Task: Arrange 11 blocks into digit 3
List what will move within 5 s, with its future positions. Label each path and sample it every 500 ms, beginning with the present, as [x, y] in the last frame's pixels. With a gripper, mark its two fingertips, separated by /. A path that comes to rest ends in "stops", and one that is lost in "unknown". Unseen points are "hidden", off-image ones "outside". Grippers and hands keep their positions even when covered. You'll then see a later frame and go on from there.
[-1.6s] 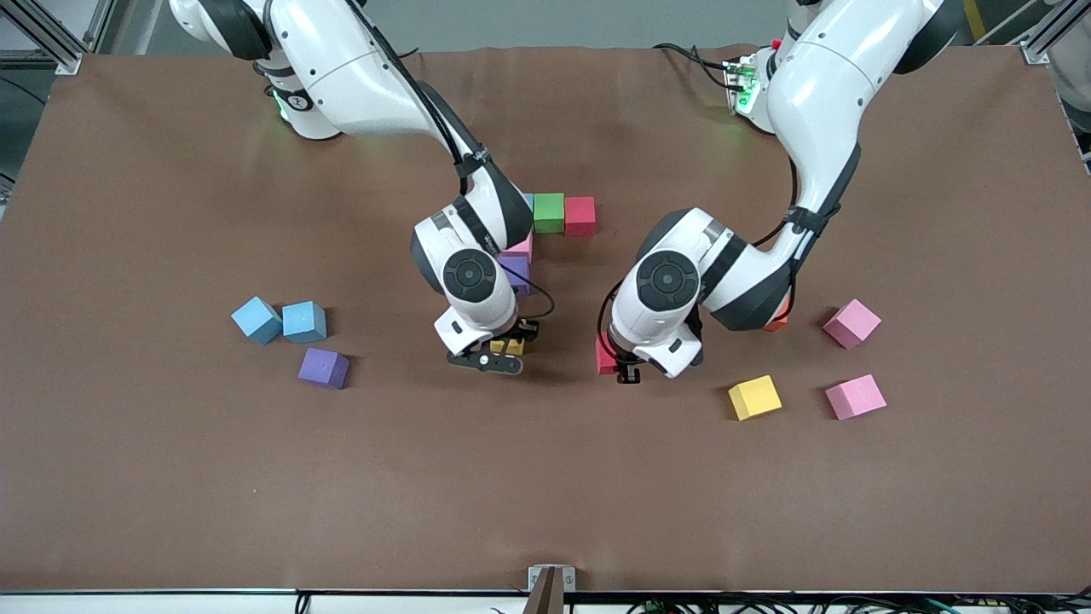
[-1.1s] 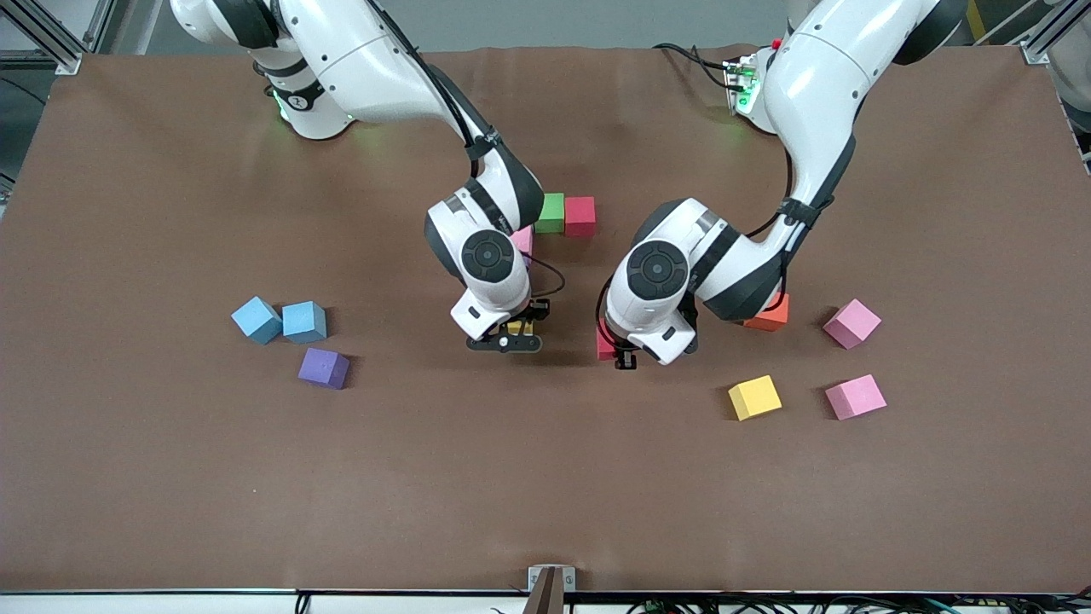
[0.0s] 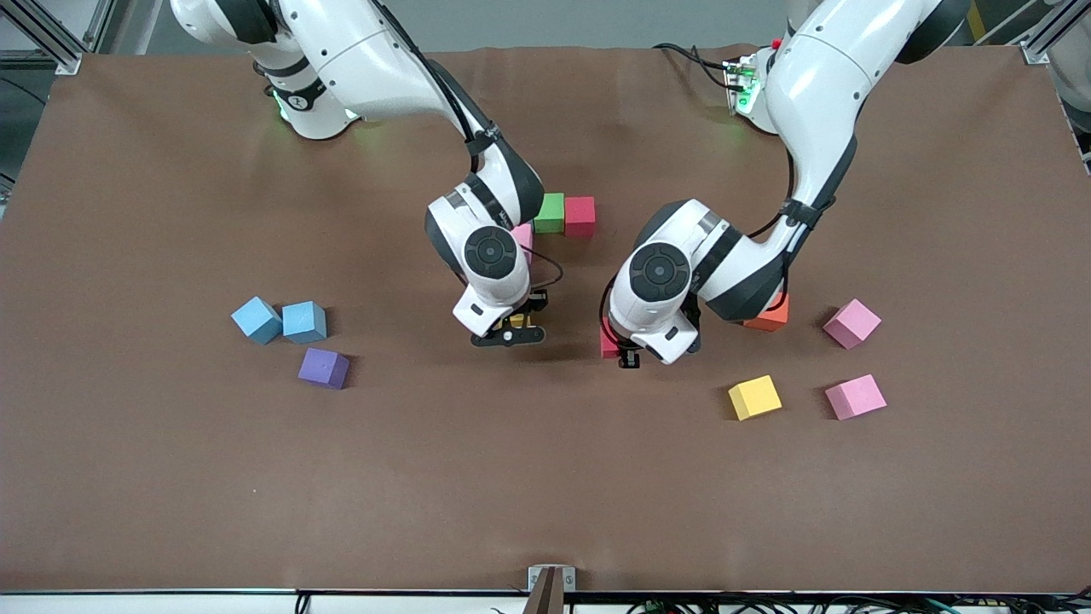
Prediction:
red block: [615, 338] [612, 333] [609, 329] [608, 327] [593, 316] [574, 301] [560, 286] [550, 278] stops
purple block: [324, 368] [324, 368] [324, 368] [324, 368] [324, 368] hidden [324, 368] [325, 368] [327, 368] [346, 376] [390, 377]
robot's left gripper: [622, 353]/[621, 324] [619, 349]/[619, 320] [614, 345]/[614, 316] [613, 344]/[613, 315] [597, 333]/[599, 305] [579, 315]/[579, 288] [564, 298]/[562, 273] [553, 292]/[552, 267] stops
robot's right gripper: [500, 313]/[524, 311] [500, 313]/[524, 311] [499, 312]/[523, 310] [486, 313]/[529, 310] [425, 341]/[476, 338] [319, 375]/[369, 378] [294, 376]/[339, 378] [298, 367]/[341, 370] [309, 364]/[339, 366] [325, 370]/[351, 370] [371, 372]/[399, 368]

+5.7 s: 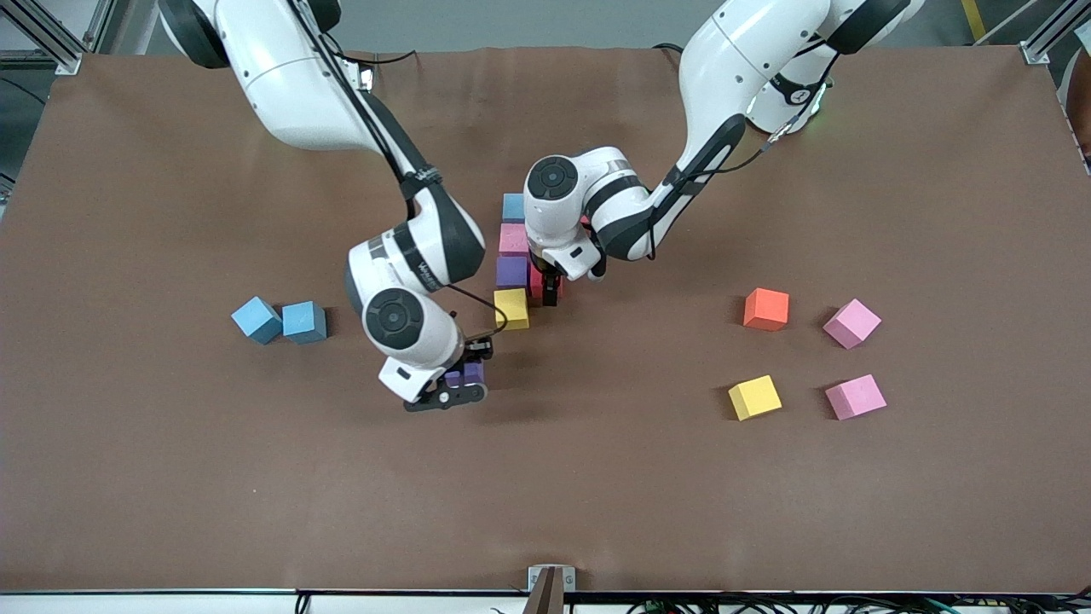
purple block: [464, 370] [488, 363] [504, 355] [509, 349] [510, 347] stops
yellow block: [755, 397] [755, 397] [755, 397] [755, 397] [755, 397] [753, 397] [752, 397] [731, 389] [692, 373] [652, 357] [629, 334]
robot's left gripper: [550, 299]/[553, 260] [561, 290]/[564, 248] [649, 352]/[656, 307] [717, 401]/[734, 358] [754, 421]/[786, 386] [754, 418]/[789, 391] [744, 414]/[780, 389] [738, 410]/[760, 391] [710, 402]/[724, 378] [657, 375]/[659, 347] [618, 327]/[613, 300]
robot's right gripper: [448, 363]/[476, 358] [477, 359]/[504, 354] [490, 352]/[517, 347] [493, 350]/[519, 345] [497, 342]/[523, 338] [498, 338]/[524, 333] [498, 338]/[524, 332] [499, 338]/[525, 333] [495, 339]/[528, 333] [482, 346]/[529, 339] [385, 299]/[443, 294]

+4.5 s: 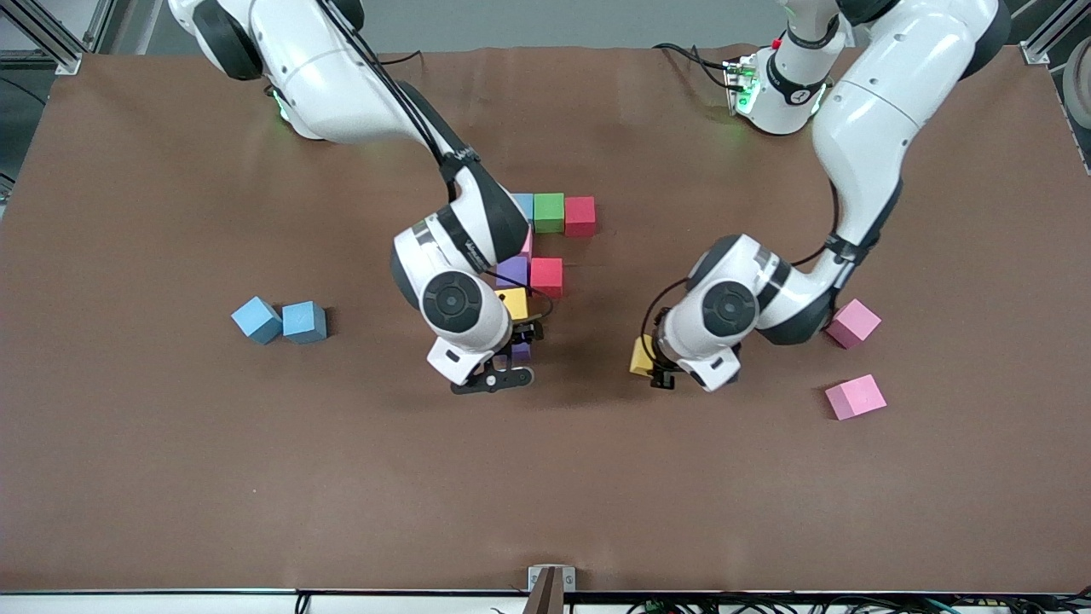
yellow block: [649, 356] [628, 332] [607, 308] [589, 289] [581, 281] stops
robot's left gripper: [653, 374]/[655, 345] [617, 325]/[612, 297] [607, 302]/[601, 276] [592, 303]/[587, 277] [584, 296]/[579, 270] [581, 295]/[577, 269] [582, 296]/[576, 264] [582, 300]/[575, 260] [603, 298]/[597, 255] [696, 342]/[699, 295] [786, 368]/[786, 319]
robot's right gripper: [480, 346]/[528, 338] [377, 296]/[436, 291] [241, 225]/[303, 222] [142, 198]/[204, 197] [86, 196]/[154, 198] [47, 196]/[118, 198] outside/[76, 203] outside/[77, 205] [12, 224]/[90, 219] [9, 232]/[89, 226] [9, 232]/[89, 226]

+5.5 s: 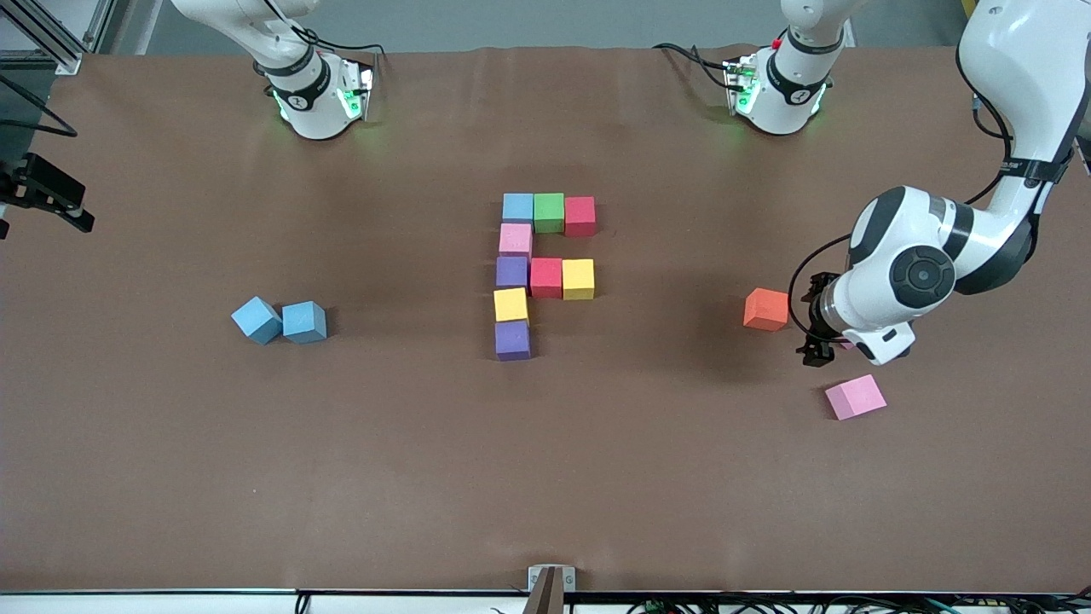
orange block: [765, 309] [765, 309] [765, 309] [765, 313] [742, 330] [670, 354] [606, 353] [587, 349] [569, 345] [559, 343] [553, 340]
robot's left gripper: [802, 350]/[806, 303] [777, 330]/[784, 287] [779, 326]/[786, 284] [771, 325]/[775, 289] [764, 345]/[765, 319] [680, 373]/[683, 347] [603, 368]/[606, 342] [577, 358]/[580, 333] [571, 353]/[574, 328] [565, 357]/[568, 331] [562, 356]/[562, 331]

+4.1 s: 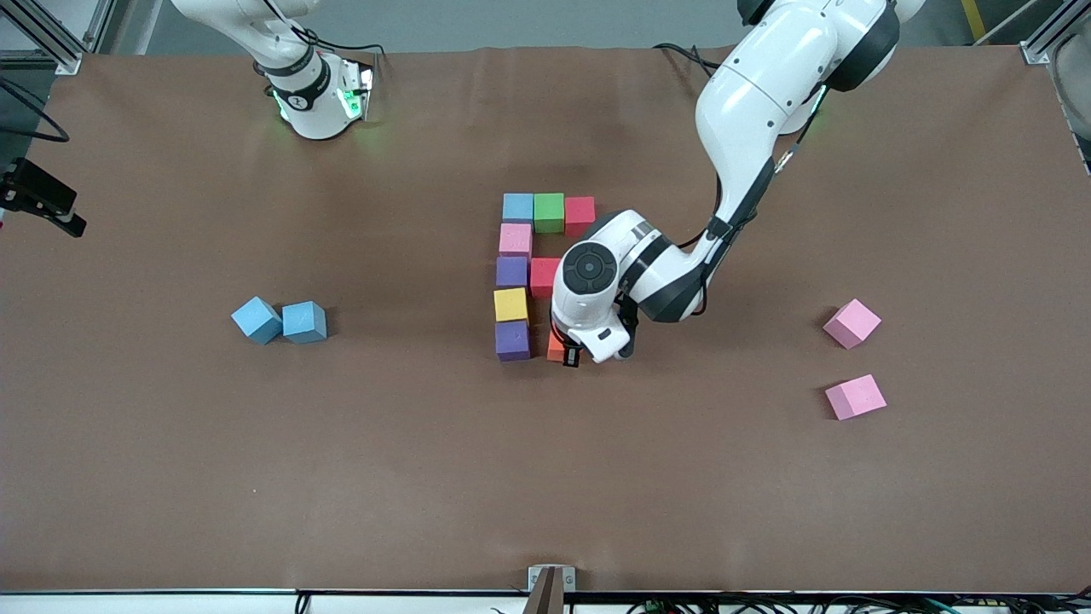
robot's left gripper: [570, 355]/[573, 330] [565, 357]/[567, 331] [559, 354]/[560, 329] [552, 346]/[552, 321] [552, 347]/[552, 322] [552, 349]/[553, 324] [553, 351]/[553, 326] [553, 353]/[553, 328] [552, 361]/[552, 324] [545, 365]/[545, 322] [550, 354]/[551, 310]

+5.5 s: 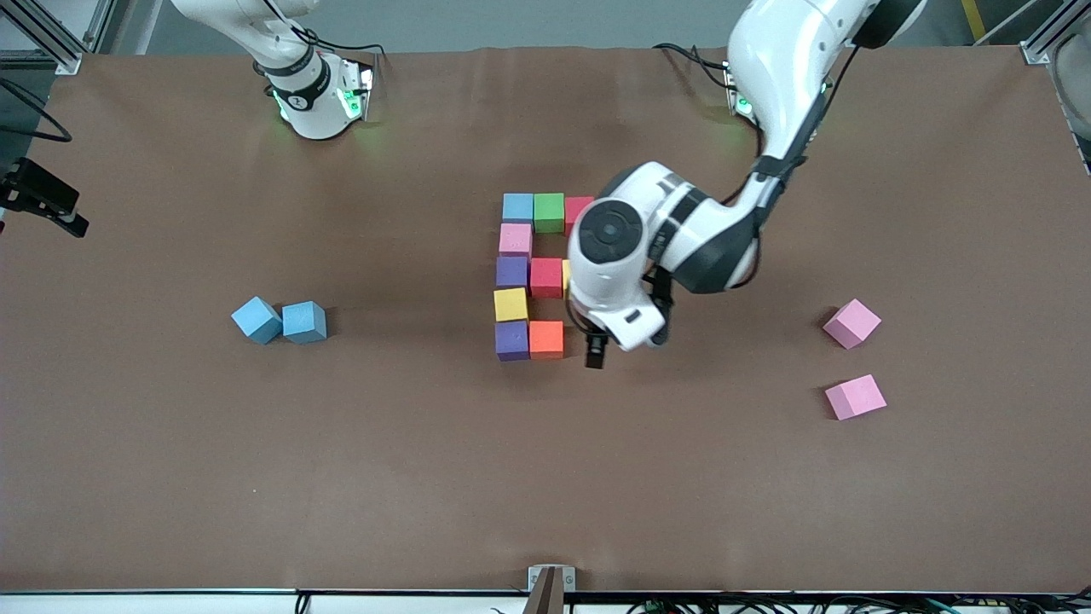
pink block: [856, 397] hidden hidden [856, 397] [856, 397] [856, 397] [845, 398] [791, 397] [712, 386] [640, 369] [617, 361]
robot's left gripper: [595, 356]/[600, 307] [712, 384]/[728, 335] [806, 400]/[835, 356] [846, 408]/[886, 379] [851, 413]/[895, 395] [846, 407]/[891, 393] [848, 408]/[876, 398] [789, 415]/[810, 400] [708, 407]/[723, 385] [642, 385]/[647, 358] [615, 371]/[612, 344]

